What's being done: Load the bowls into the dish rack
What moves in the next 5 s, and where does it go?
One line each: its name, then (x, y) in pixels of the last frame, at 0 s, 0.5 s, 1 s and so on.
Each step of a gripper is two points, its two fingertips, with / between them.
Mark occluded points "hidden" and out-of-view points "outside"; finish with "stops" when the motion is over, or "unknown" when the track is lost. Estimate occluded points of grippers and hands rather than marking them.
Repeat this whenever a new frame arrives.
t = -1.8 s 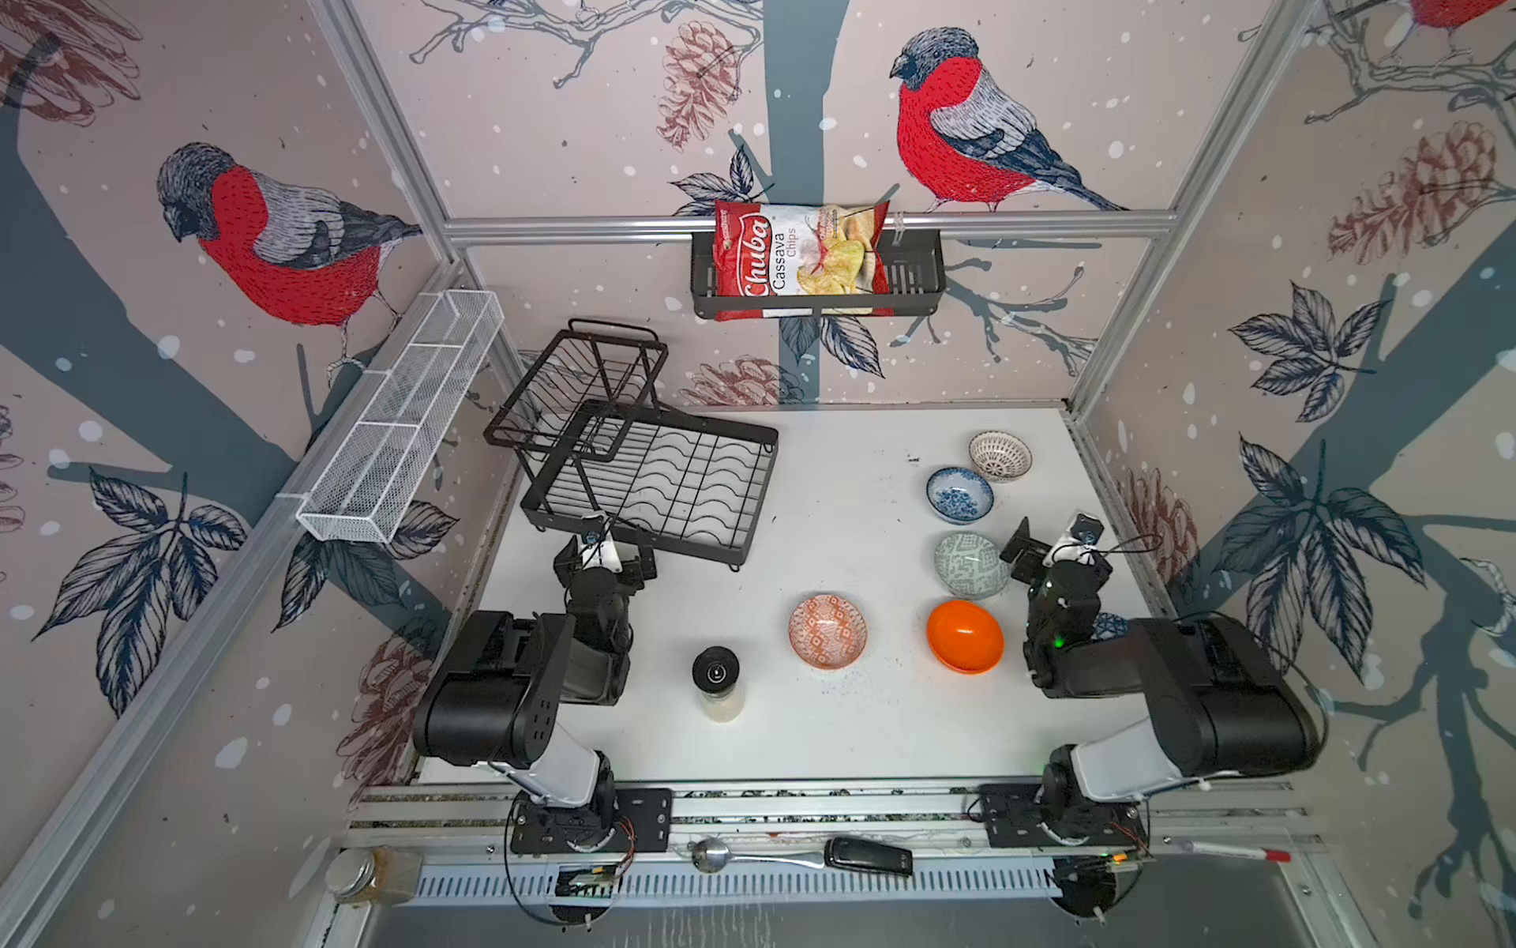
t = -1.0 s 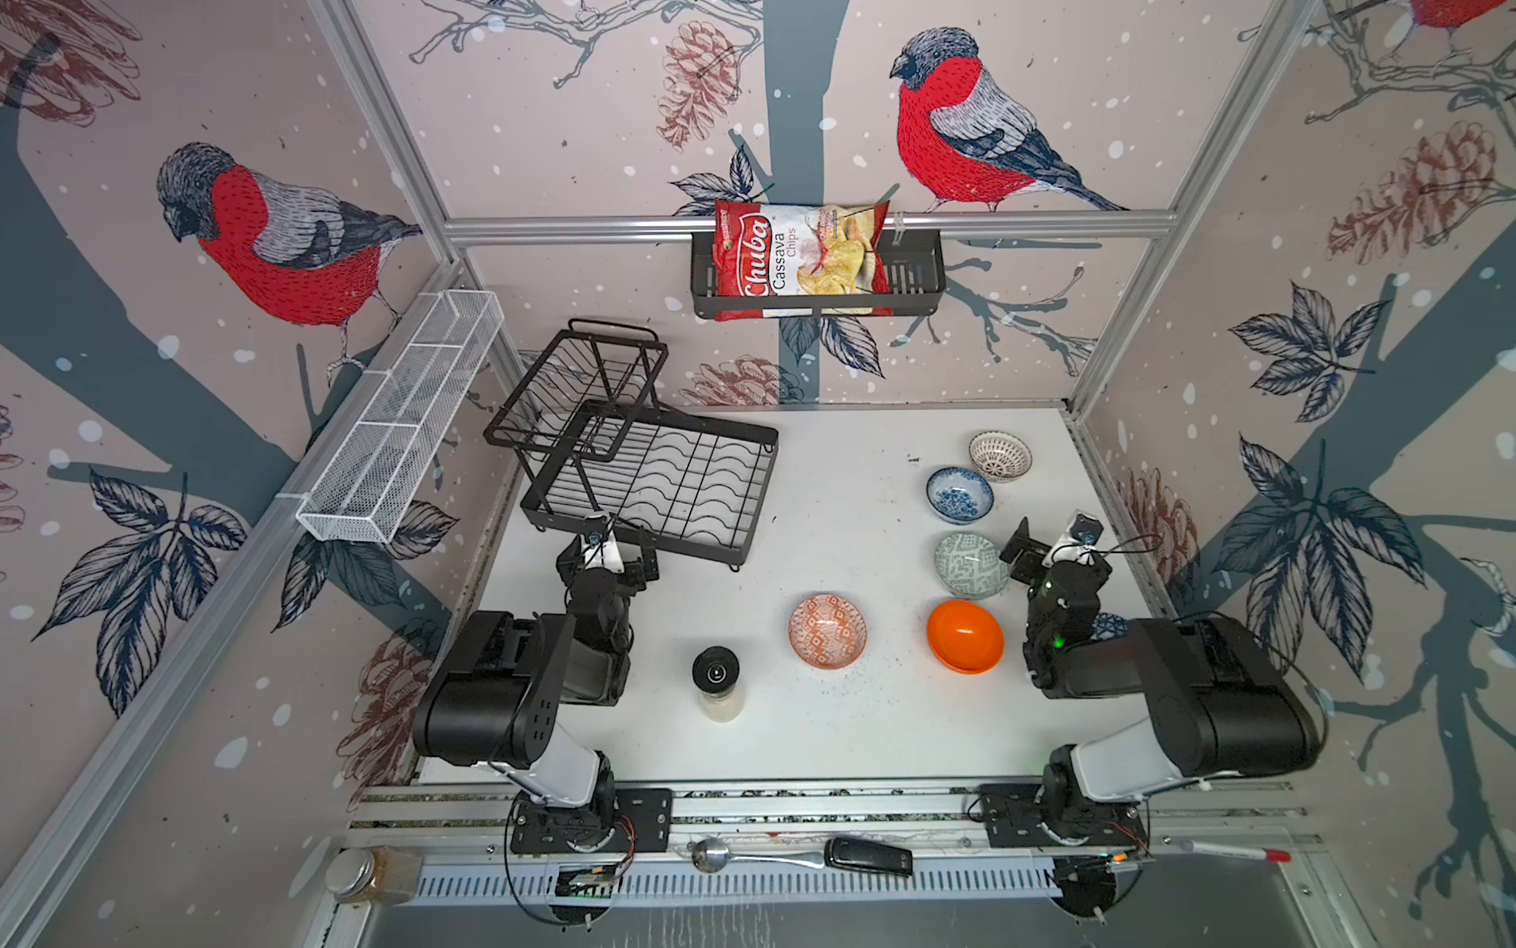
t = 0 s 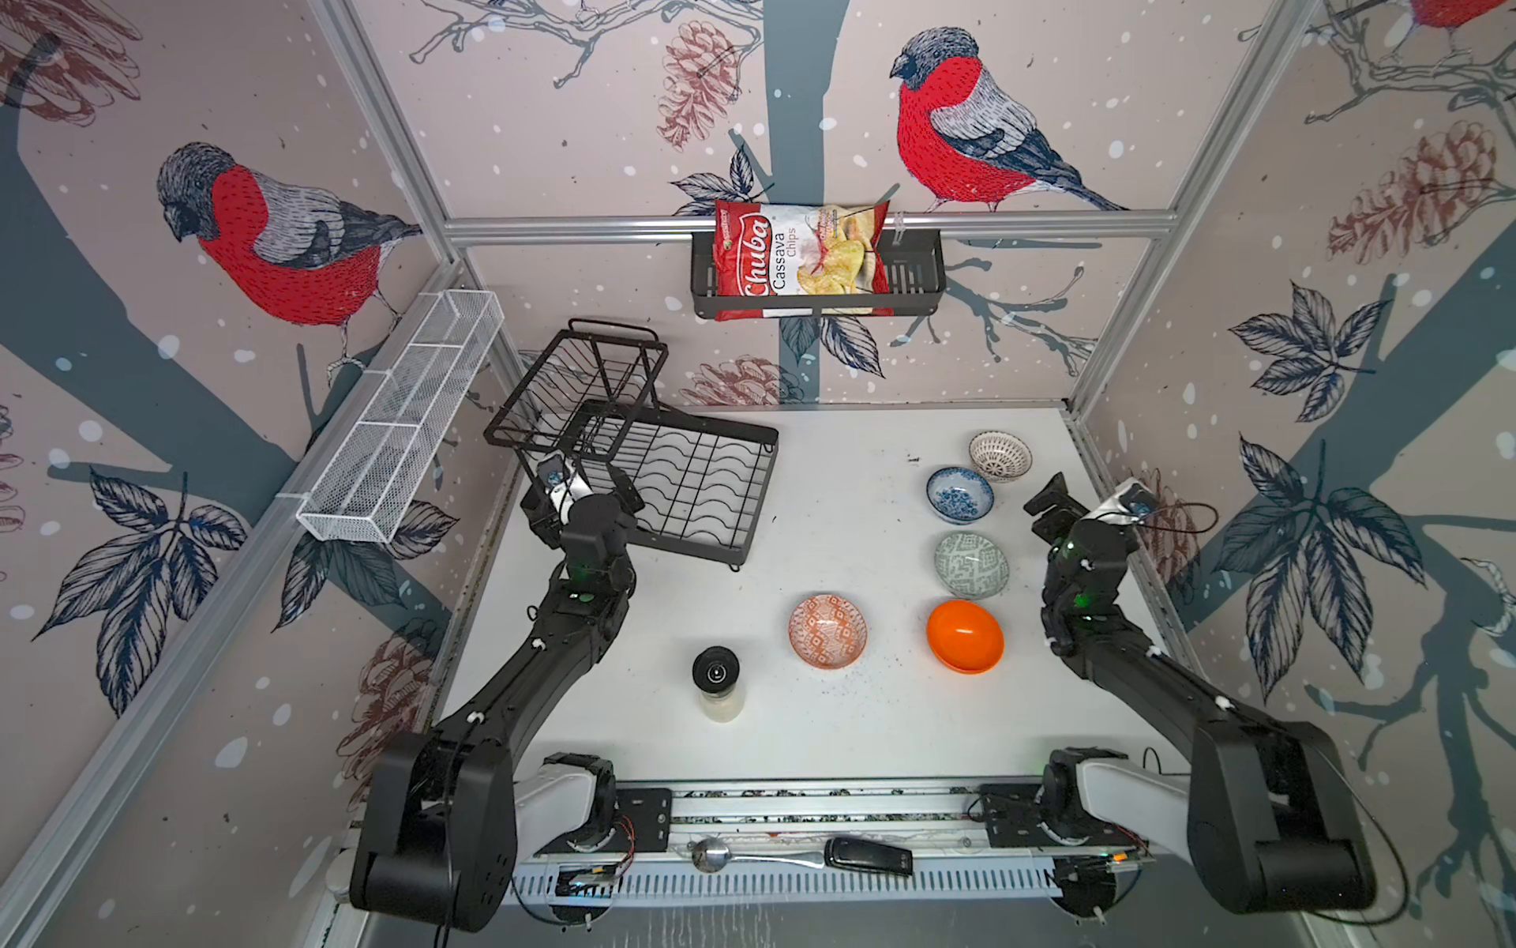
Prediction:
black wire dish rack: (637, 453) (637, 453) (637, 453) (637, 453) (642, 453) (664, 456) (702, 459) (736, 461) (759, 461) (773, 458) (787, 455)
robot's left gripper: (549, 497)/(607, 467) (590, 522)/(642, 494) (613, 534)/(665, 514) (635, 522)/(685, 511) (637, 519)/(687, 509) (650, 516)/(699, 510) (668, 513)/(715, 512) (694, 510)/(739, 514) (703, 512)/(748, 518) (707, 513)/(752, 520) (715, 513)/(760, 521)
robot's right gripper: (1057, 477)/(1110, 514) (927, 454)/(976, 472) (783, 463)/(831, 471) (730, 485)/(767, 486) (749, 487)/(767, 488) (781, 484)/(792, 485) (827, 487)/(833, 487) (858, 485)/(860, 485) (881, 482)/(883, 482) (895, 478)/(897, 478) (901, 473)/(902, 473)

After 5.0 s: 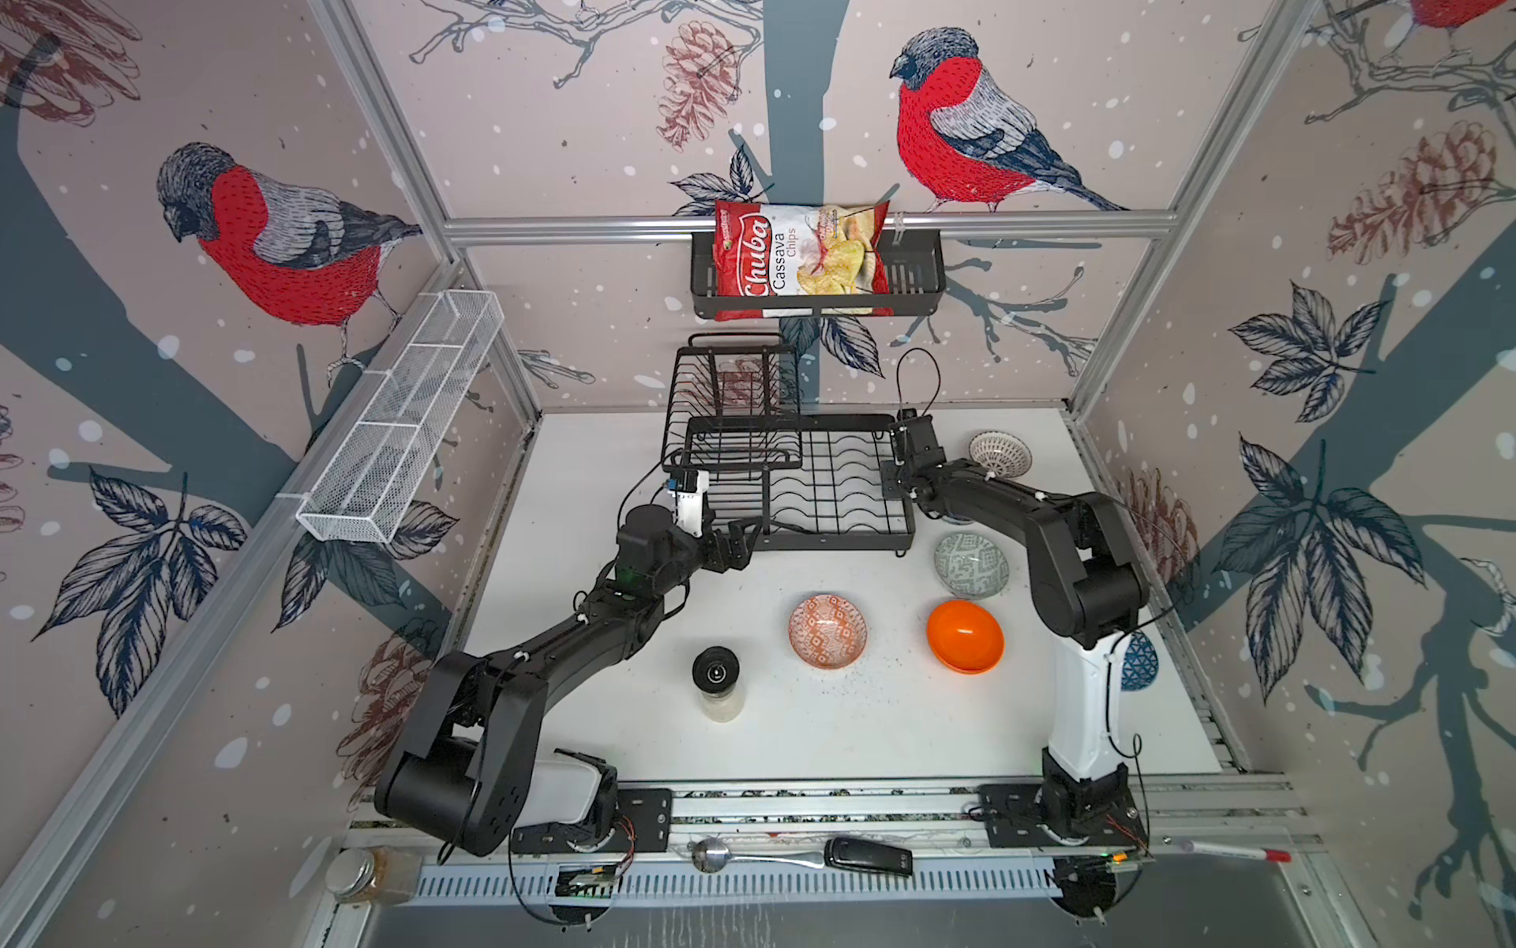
robot's left gripper: (715, 513)/(760, 521) (715, 514)/(761, 522) (714, 513)/(761, 522) (712, 512)/(759, 520) (709, 516)/(756, 524) (725, 534)/(775, 542) (759, 552)/(814, 568) (769, 582)/(824, 597) (772, 608)/(814, 621) (785, 614)/(801, 619) (807, 611)/(811, 612)
robot's right gripper: (901, 473)/(902, 473) (905, 472)/(906, 472) (914, 470)/(916, 470) (913, 470)/(916, 470) (904, 457)/(927, 458) (913, 449)/(967, 461) (919, 473)/(972, 490) (912, 489)/(965, 502) (929, 484)/(982, 499) (935, 485)/(986, 503) (943, 484)/(996, 505)

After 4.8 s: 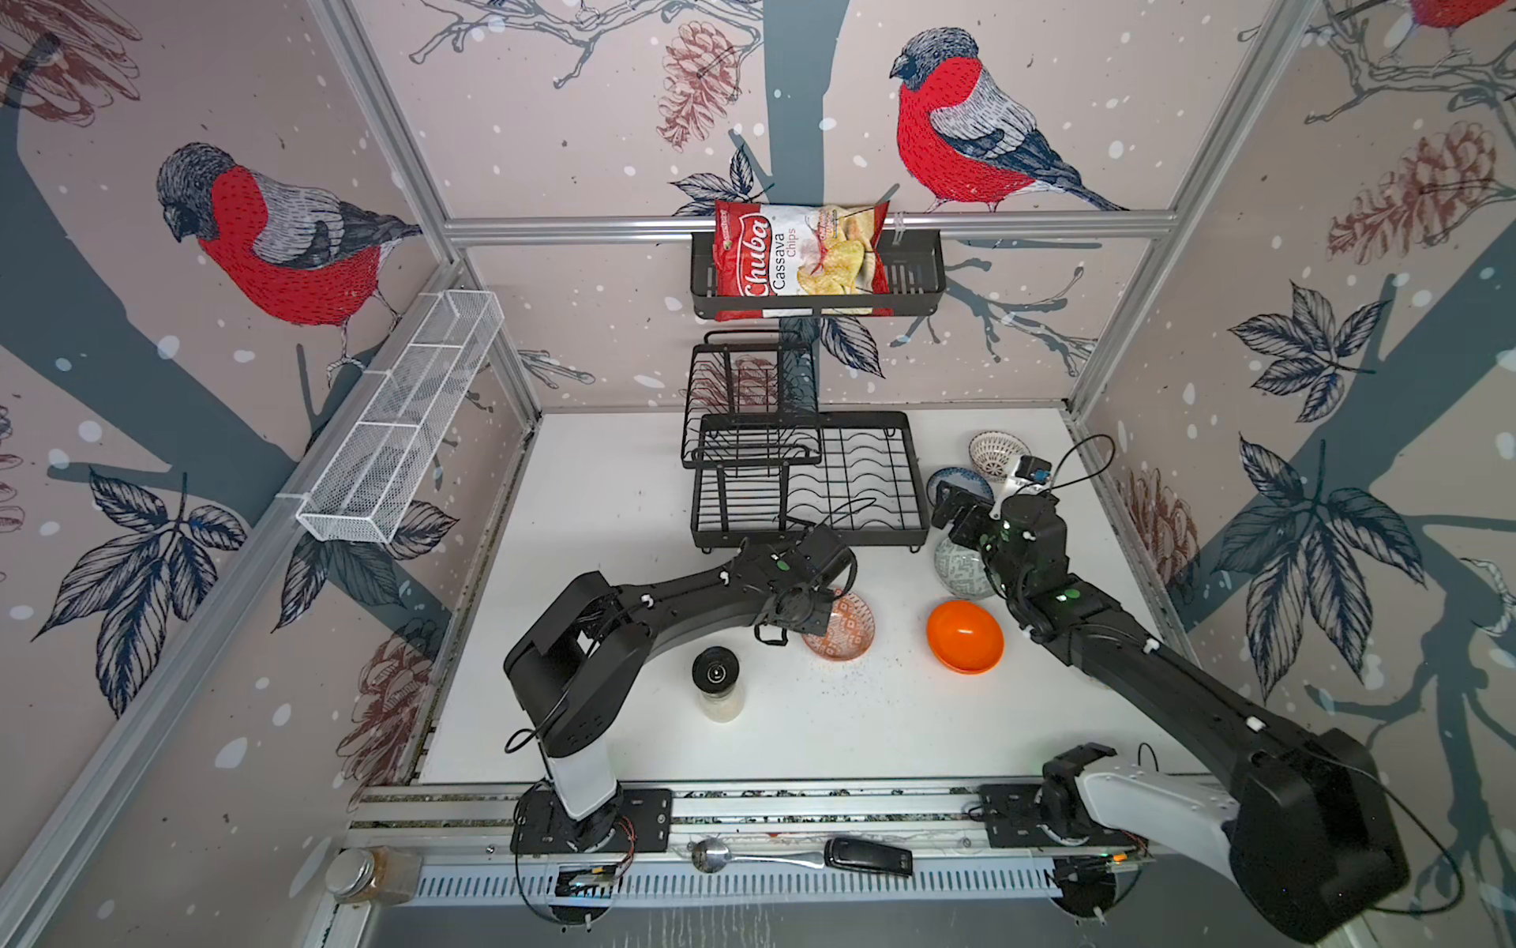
orange patterned bowl with blue-white exterior: (836, 623) (834, 617) (833, 601) (845, 541) (874, 452) (883, 393) (881, 392) (880, 391) (871, 390) (859, 385) (860, 380)
robot's left gripper: (799, 614)/(804, 616) (806, 611)/(811, 612) (797, 589)/(802, 591) (806, 525)/(811, 526) (832, 441)/(837, 442) (840, 384)/(845, 384) (843, 373)/(848, 373) (845, 381)/(850, 381) (840, 389)/(845, 390) (830, 394)/(835, 394) (832, 393)/(853, 395)
robot's right gripper: (940, 485)/(993, 504) (944, 487)/(996, 507) (945, 488)/(997, 510) (963, 490)/(1014, 516) (1007, 452)/(1052, 488) (994, 366)/(1012, 410) (941, 338)/(938, 387) (901, 321)/(890, 364) (883, 337)/(877, 360) (871, 351)/(869, 355) (868, 357)/(866, 361)

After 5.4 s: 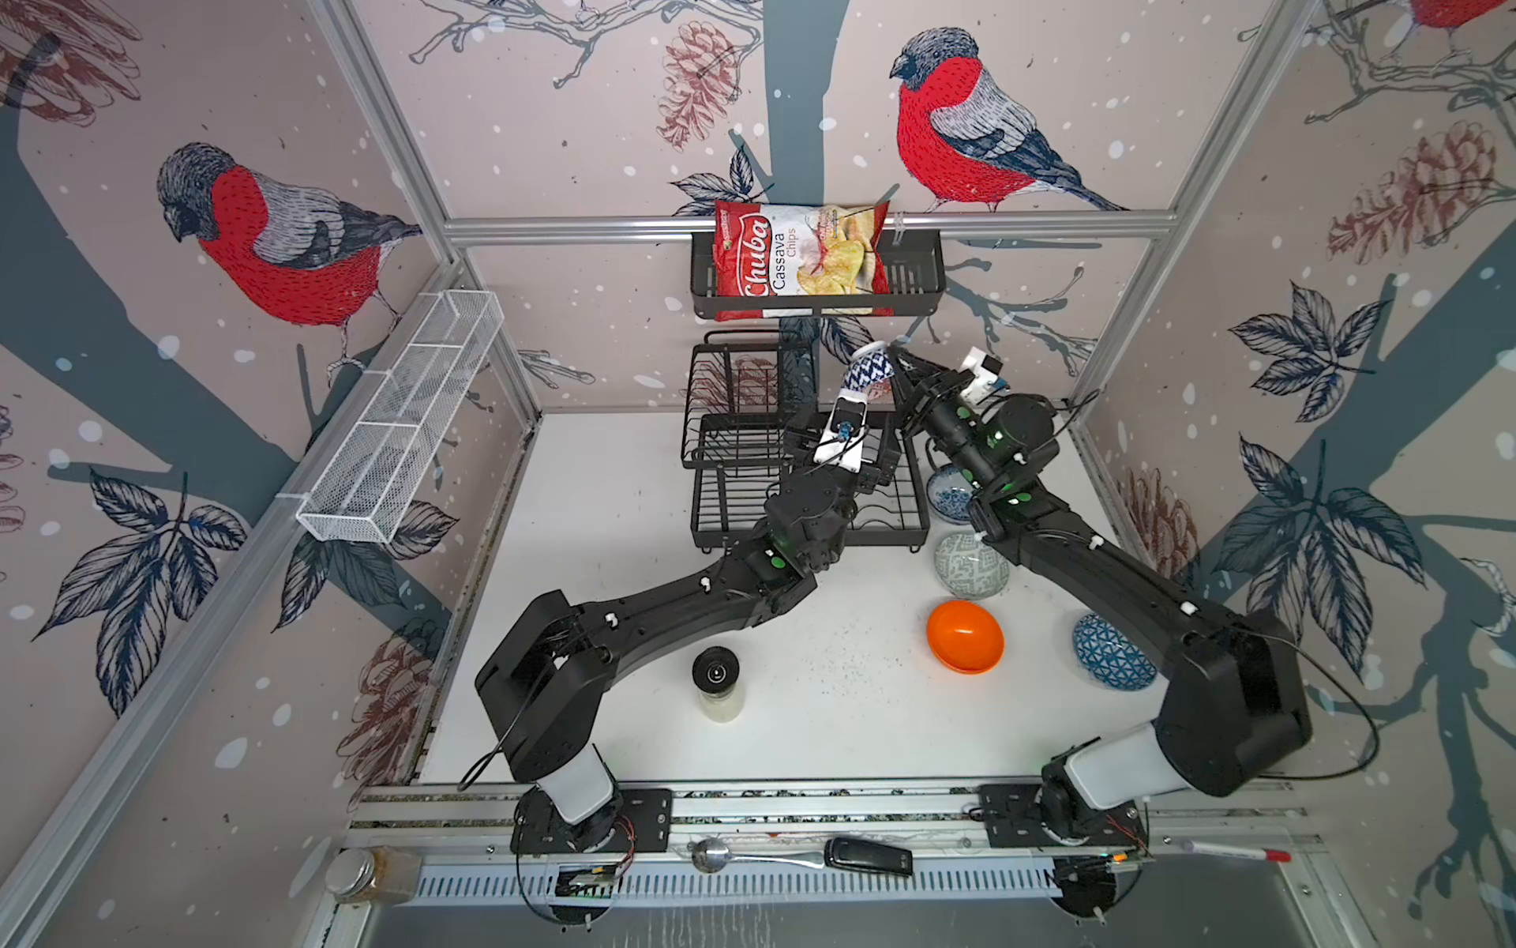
orange patterned bowl with blue-white exterior: (869, 372) (898, 383) (894, 421) (885, 437) (861, 435) (831, 432) (815, 432) (808, 433) stops
robot's left gripper: (818, 398)/(887, 415) (812, 393)/(882, 420) (763, 406)/(829, 426) (742, 395)/(804, 410) (752, 371)/(810, 385) (747, 377)/(803, 390) (740, 396)/(795, 408) stops
robot's right gripper: (890, 348)/(888, 351) (920, 357)/(918, 360) (911, 408)/(910, 411) (892, 428)/(892, 431) (864, 408)/(863, 411) (831, 406)/(830, 409) (815, 410)/(814, 413) (804, 407)/(804, 410) stops

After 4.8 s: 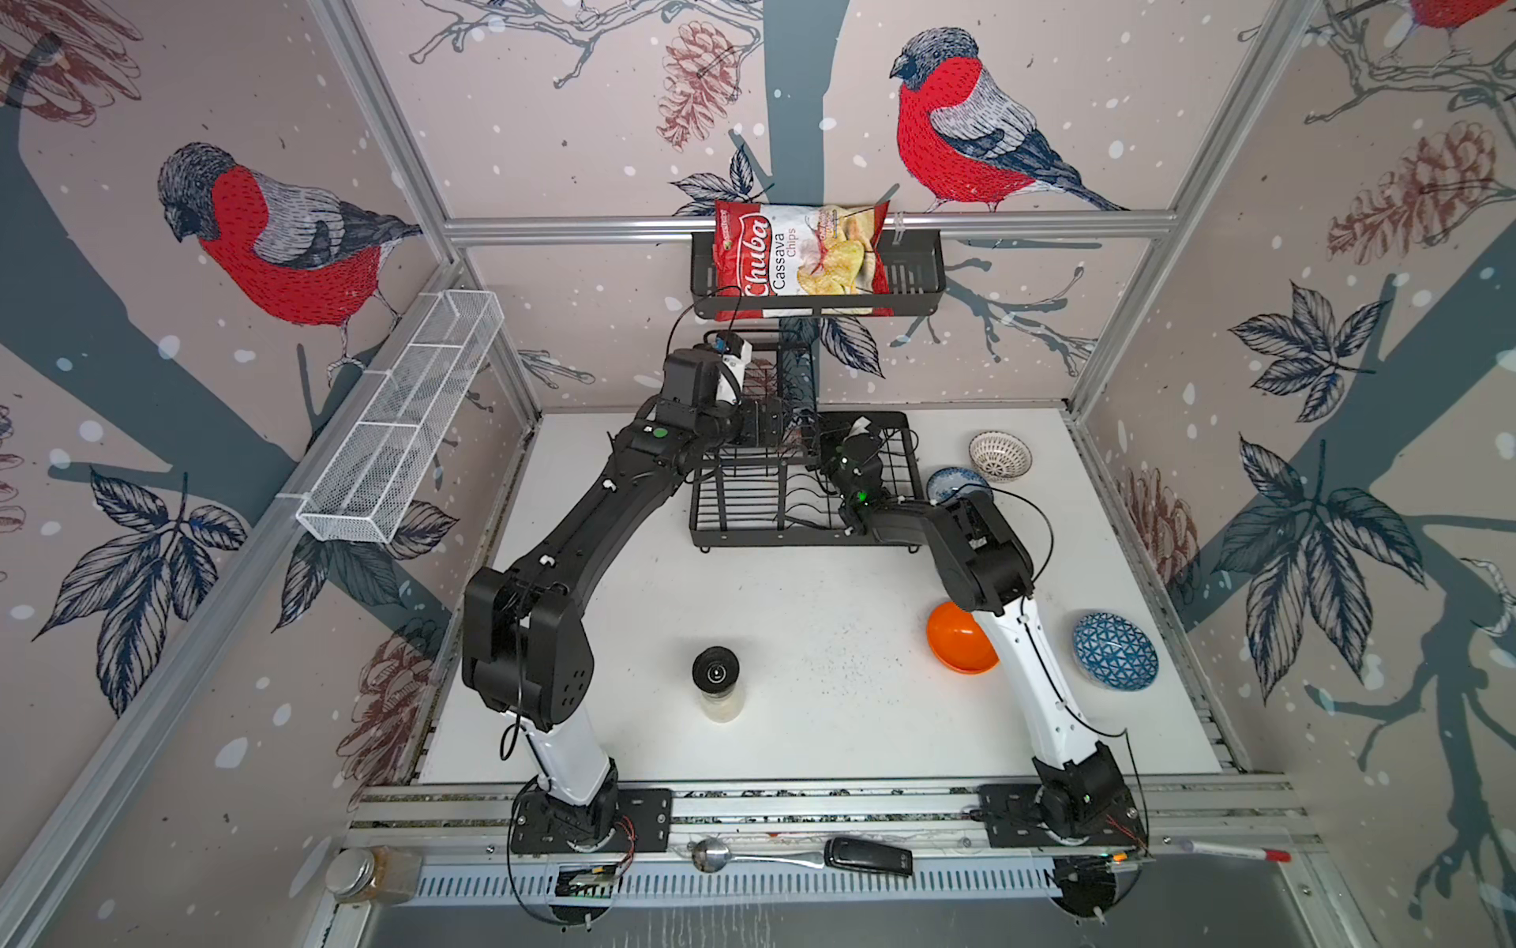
robot's right gripper: (800, 412)/(799, 414) (800, 410)/(799, 413) (799, 412)/(799, 415) (799, 418)/(798, 421) (799, 419)/(797, 424) (799, 418)/(797, 426) (800, 418)/(797, 428) (800, 415)/(796, 428) (800, 411)/(797, 425) (809, 413)/(804, 435) (816, 404)/(810, 448)

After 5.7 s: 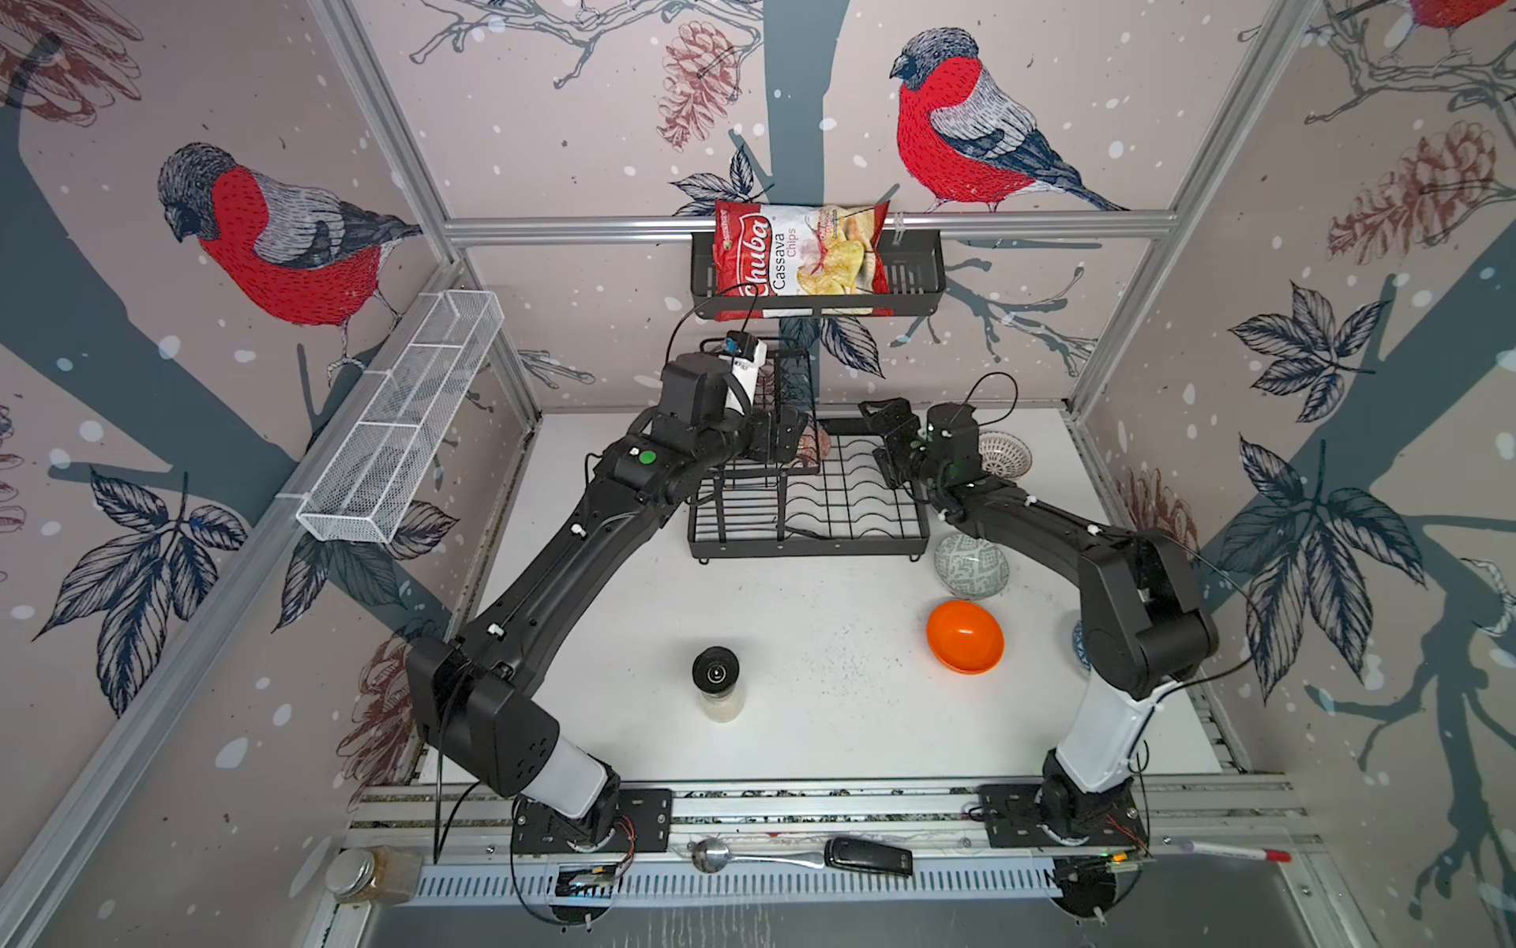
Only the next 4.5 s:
robot's left gripper: (747, 405)/(806, 418) (786, 461)/(847, 477) (806, 477)/(867, 490) (796, 477)/(859, 487) (766, 471)/(831, 479) (746, 486)/(812, 491) (738, 490)/(804, 492) (746, 490)/(812, 493) (759, 500)/(825, 506) (815, 530)/(880, 549)
robot's right gripper: (861, 404)/(873, 448) (890, 454)/(926, 473) (919, 503)/(941, 511) (917, 512)/(926, 515) (909, 508)/(912, 509) (906, 507)/(909, 507) (908, 506)/(910, 506) (896, 496)/(910, 496) (906, 481)/(944, 488) (948, 540)/(991, 554)

